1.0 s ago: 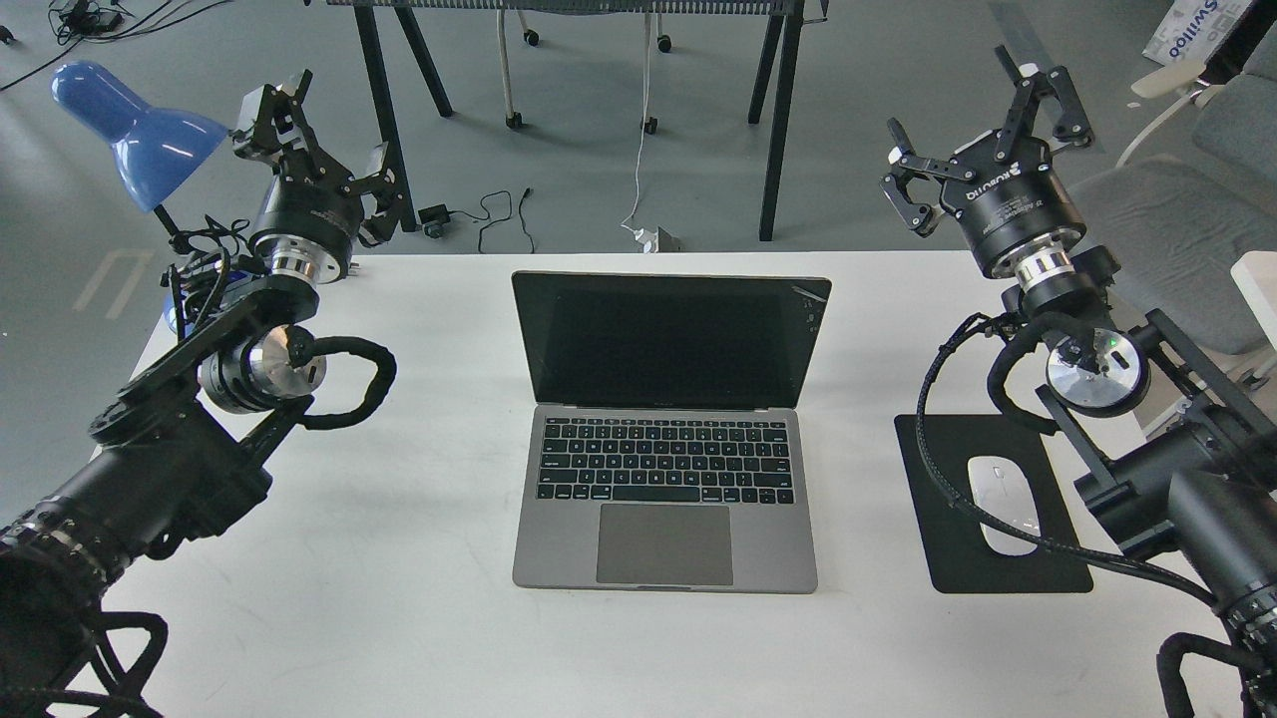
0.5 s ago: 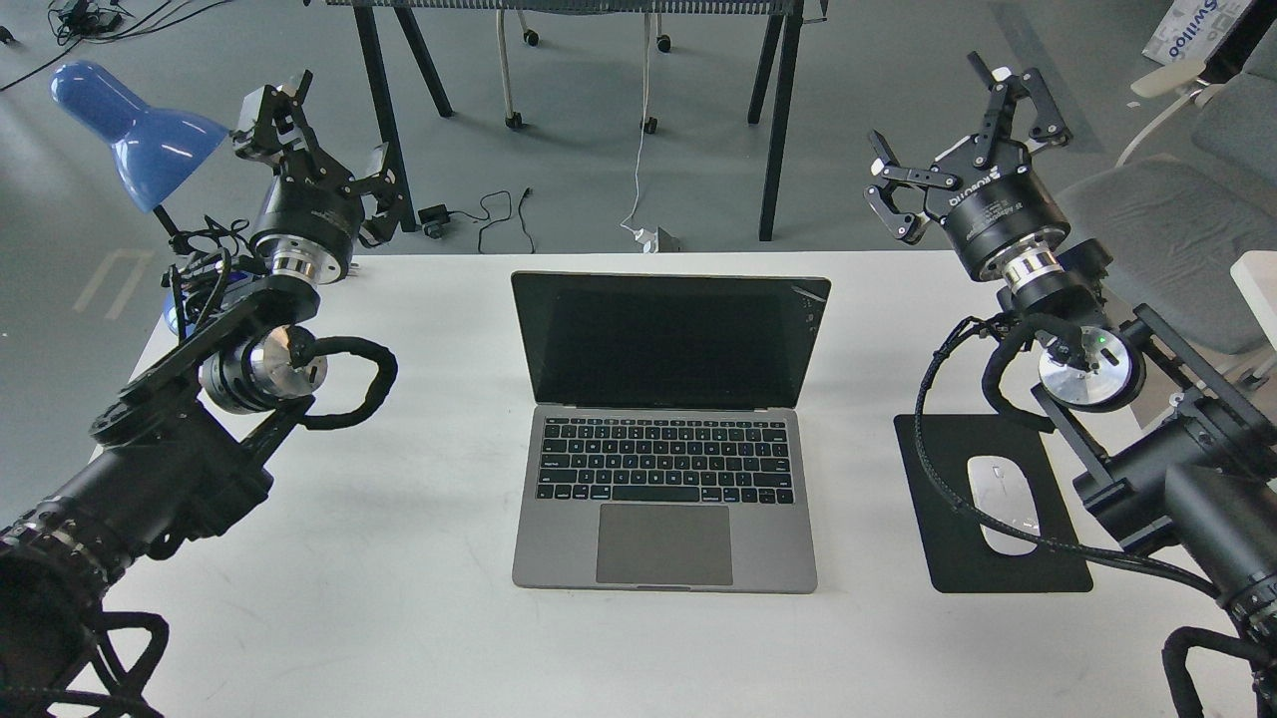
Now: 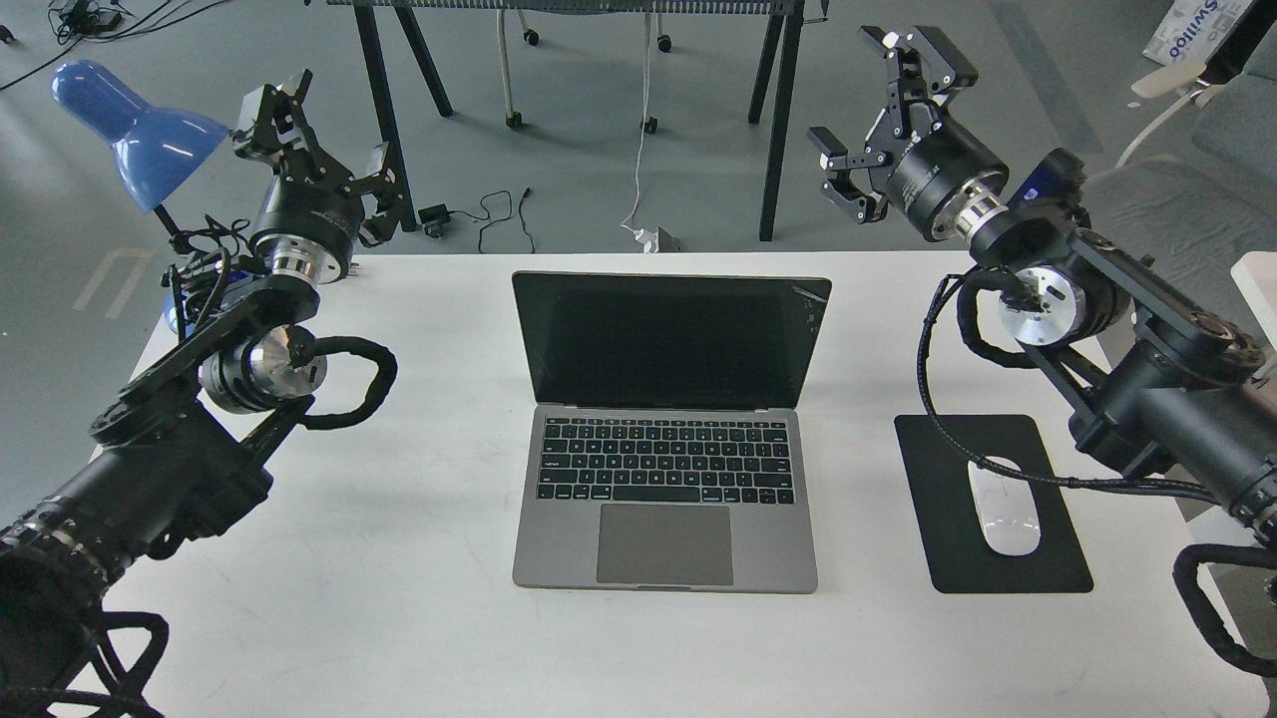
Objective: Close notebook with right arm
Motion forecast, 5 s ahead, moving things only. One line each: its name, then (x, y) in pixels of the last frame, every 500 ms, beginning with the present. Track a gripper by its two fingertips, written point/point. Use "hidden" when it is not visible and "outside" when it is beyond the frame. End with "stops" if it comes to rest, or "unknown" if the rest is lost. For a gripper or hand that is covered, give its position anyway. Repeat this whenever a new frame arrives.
grey laptop: (668, 431) (668, 431) (668, 432) (668, 442) (666, 473) (666, 493) stops
robot's right gripper: (857, 34)/(812, 127) (778, 97)/(765, 184) (760, 131)/(759, 214) (743, 171)/(754, 249) (688, 259)/(711, 331) (668, 361)/(704, 423) (683, 445)/(727, 496) (706, 489)/(755, 535) (697, 458)/(747, 503) (713, 122)/(733, 200) outside/(871, 32)

